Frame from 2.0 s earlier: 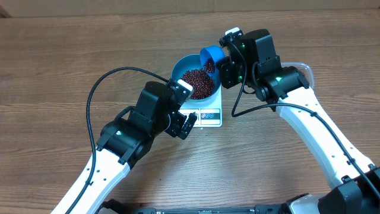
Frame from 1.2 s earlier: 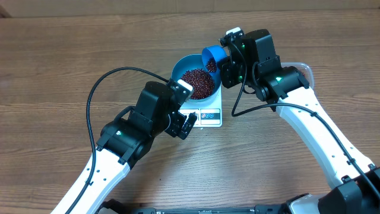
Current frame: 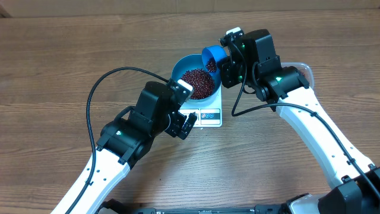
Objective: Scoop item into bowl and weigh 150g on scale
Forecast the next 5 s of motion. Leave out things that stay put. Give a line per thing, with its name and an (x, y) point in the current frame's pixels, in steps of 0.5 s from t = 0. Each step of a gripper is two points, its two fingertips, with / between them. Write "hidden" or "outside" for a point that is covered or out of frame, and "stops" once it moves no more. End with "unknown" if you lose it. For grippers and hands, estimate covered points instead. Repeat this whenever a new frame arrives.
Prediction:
blue measuring scoop: (218, 61) (204, 58) (233, 37) (270, 52) (307, 67) (316, 70) (303, 70) (303, 69) (301, 71) (296, 78) (293, 78)
robot's right gripper: (221, 64)/(221, 64) (210, 60)/(210, 60) (244, 39)/(244, 39) (293, 48)/(293, 48) (313, 68)/(313, 68) (318, 71)/(318, 71) (302, 70)/(302, 70) (307, 70)/(307, 70) (302, 70)/(302, 70) stops

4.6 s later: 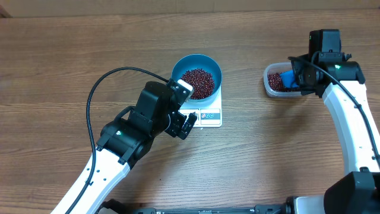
blue measuring scoop: (295, 79) (293, 78) (289, 83) stops
robot's right gripper: (300, 73)/(300, 73) (299, 72)/(299, 72) (293, 74)/(294, 79) (290, 72)/(296, 99) (289, 90)/(299, 116) (289, 95)/(301, 121) (298, 80)/(328, 98) (309, 87)/(346, 100) (309, 87)/(347, 101) (303, 91)/(343, 95) (303, 91)/(342, 95)

